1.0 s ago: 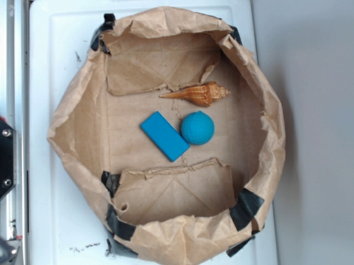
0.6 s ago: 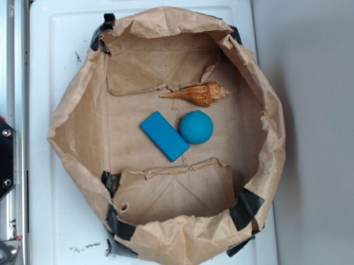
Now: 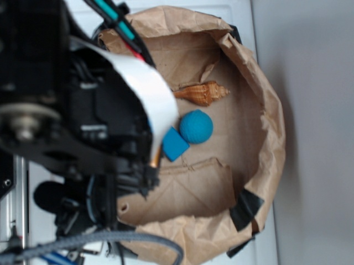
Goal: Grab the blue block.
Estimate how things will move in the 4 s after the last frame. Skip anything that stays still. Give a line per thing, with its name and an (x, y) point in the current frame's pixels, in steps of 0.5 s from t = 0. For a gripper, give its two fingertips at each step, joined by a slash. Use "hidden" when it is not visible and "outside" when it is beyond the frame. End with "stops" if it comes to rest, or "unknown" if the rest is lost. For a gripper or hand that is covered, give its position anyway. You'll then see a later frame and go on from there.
orange spiral seashell: (199, 94) (199, 94) hidden hidden (201, 94) (217, 81) (221, 77) stops
blue textured ball: (196, 127) (196, 127) (196, 127) (196, 127) (196, 127) (191, 121) (188, 119) (187, 120) (186, 122)
black robot gripper: (88, 135)/(138, 135) (104, 128)/(151, 131) (173, 92)/(206, 109) (178, 87)/(210, 104) (181, 92)/(211, 107) (168, 86)/(197, 101) (160, 86)/(190, 101) (156, 91)/(187, 104) (148, 93)/(181, 103)

